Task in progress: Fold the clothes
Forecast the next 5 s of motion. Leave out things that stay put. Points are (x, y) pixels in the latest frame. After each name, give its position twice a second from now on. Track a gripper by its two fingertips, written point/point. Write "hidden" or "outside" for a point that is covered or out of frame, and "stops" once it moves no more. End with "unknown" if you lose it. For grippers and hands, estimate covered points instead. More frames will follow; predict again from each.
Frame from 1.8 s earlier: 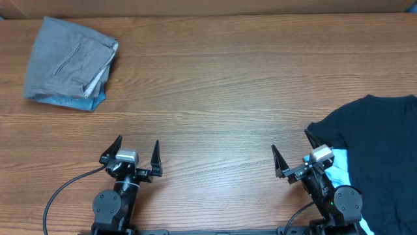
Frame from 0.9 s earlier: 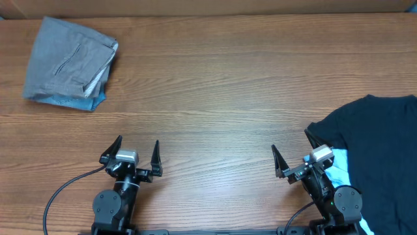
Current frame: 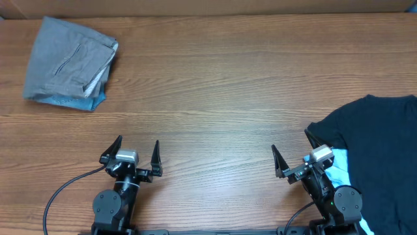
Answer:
robot's left gripper: (122, 137)/(157, 141) (122, 137)/(157, 141) (122, 137)/(157, 141) (122, 137)/(157, 141) (122, 137)/(157, 141) (122, 137)/(157, 141) (125, 138)/(158, 140) (137, 138)/(166, 143) (126, 124)/(160, 124) (147, 118)/(177, 110) (151, 122)/(178, 119)
robot's right gripper: (273, 146)/(305, 131) (273, 146)/(305, 131) (273, 146)/(305, 131) (273, 146)/(305, 131) (273, 146)/(305, 131) (273, 146)/(305, 131) (273, 146)/(305, 131) (269, 150)/(298, 133) (271, 149)/(297, 136) (259, 127)/(284, 128) (291, 107)/(320, 119)

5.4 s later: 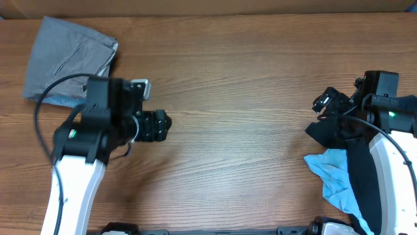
black t-shirt: (386, 163) (386, 163) (386, 163) (386, 163) (386, 163) (386, 163) (382, 157) (365, 137) (312, 125) (291, 120) (291, 120)
robot's left gripper: (145, 121)/(170, 122) (112, 125)/(151, 126) (112, 125)/(151, 125) (112, 125)/(151, 125) (131, 130)/(166, 130) (132, 130)/(166, 130) (132, 130)/(166, 130) (132, 130)/(166, 129) (117, 109)/(155, 108) (200, 77)/(228, 87) (220, 80)/(237, 87)
robot's right gripper: (314, 104)/(341, 123) (310, 109)/(336, 127) (304, 109)/(328, 126) (315, 97)/(343, 112) (312, 109)/(333, 126) (319, 129)/(324, 133) (345, 103)/(345, 104) (307, 51)/(307, 52) (234, 66)/(262, 68) (290, 80)/(322, 87) (292, 105)/(325, 112)

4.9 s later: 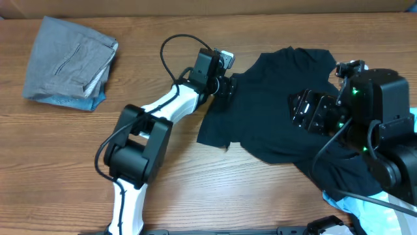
black t-shirt: (291, 120) (274, 115) (206, 95) (206, 95) (206, 95) (216, 94) (234, 93) (251, 92) (251, 92) (206, 112) (206, 112)
robot's left gripper: (218, 76)/(236, 83) (222, 88)/(222, 88) (135, 69)/(150, 67) (130, 79)/(154, 80) (140, 92)/(167, 94) (139, 91)/(168, 93) (137, 90)/(170, 94) (152, 114)/(169, 115) (158, 125)/(159, 125) (114, 156)/(114, 155) (113, 138)/(137, 128)
robot's right gripper: (291, 103)/(323, 110) (296, 106)/(329, 114) (298, 102)/(334, 113) (304, 93)/(331, 107) (299, 108)/(316, 118) (307, 112)/(307, 112) (343, 52)/(363, 72) (336, 39)/(358, 60) (335, 39)/(358, 59) (335, 41)/(359, 61) (314, 94)/(329, 105)

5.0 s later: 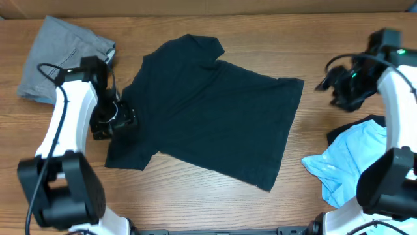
black t-shirt: (206, 112) (206, 112) (213, 110) (215, 110) (215, 110) (215, 110) (215, 110) (214, 110) (212, 114) (212, 114) (214, 111)
robot's left gripper: (113, 138)/(137, 128) (109, 131)/(136, 121) (109, 130)/(136, 120) (106, 133)/(136, 123) (122, 165)/(148, 156) (143, 169)/(143, 169) (142, 164)/(142, 164) (126, 159)/(126, 159) (115, 151)/(115, 151) (115, 114)/(115, 114) (131, 103)/(131, 103)
robot's right gripper: (314, 94)/(329, 105) (268, 165)/(287, 174) (299, 161)/(299, 161) (294, 143)/(306, 150) (288, 140)/(306, 151) (285, 149)/(304, 164) (285, 168)/(294, 178) (296, 176)/(296, 176) (299, 182)/(299, 182) (296, 146)/(296, 146) (292, 132)/(293, 133)

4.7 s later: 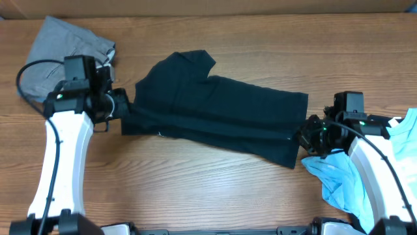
black t-shirt: (214, 111) (214, 111) (214, 111) (214, 111) (214, 111) (214, 111) (206, 117) (199, 123) stops
robot's left gripper: (124, 106)/(124, 106) (129, 102)/(137, 100) (132, 75)/(149, 73) (153, 82)/(172, 83) (168, 66)/(185, 69) (121, 120)/(139, 115) (139, 130)/(139, 130) (101, 153)/(132, 143) (133, 73)/(160, 70) (162, 78)/(181, 78) (164, 80)/(169, 79)
robot's right gripper: (294, 138)/(294, 138) (290, 127)/(298, 136) (299, 87)/(313, 99) (296, 110)/(314, 123) (289, 108)/(306, 121) (289, 118)/(306, 131) (289, 118)/(306, 131) (289, 100)/(307, 111) (281, 87)/(296, 97) (278, 89)/(293, 99) (278, 89)/(294, 99)

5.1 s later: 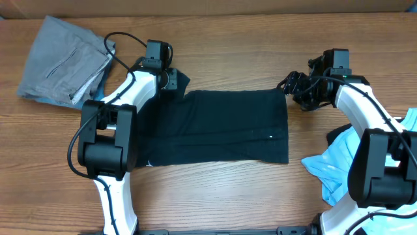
black t-shirt: (199, 123) (199, 123) (199, 123) (199, 123) (199, 123) (199, 123) (199, 124) (200, 127) (201, 136) (200, 138) (200, 139)
robot's left gripper: (164, 80)/(168, 80) (157, 69)/(169, 69) (158, 75)/(175, 74) (158, 79)/(176, 78) (164, 79)/(172, 79) (167, 78)/(169, 78) (165, 75)/(167, 75) (153, 83)/(153, 83) (128, 111)/(128, 111) (116, 137)/(116, 137) (115, 137)/(132, 136)
robot's right gripper: (279, 87)/(295, 97) (279, 84)/(295, 92) (277, 87)/(292, 94) (277, 93)/(277, 94) (278, 95)/(279, 96) (278, 96)/(279, 96) (286, 93)/(287, 93) (289, 100)/(289, 100) (291, 115)/(293, 116) (294, 125)/(299, 127) (279, 130)/(298, 138)

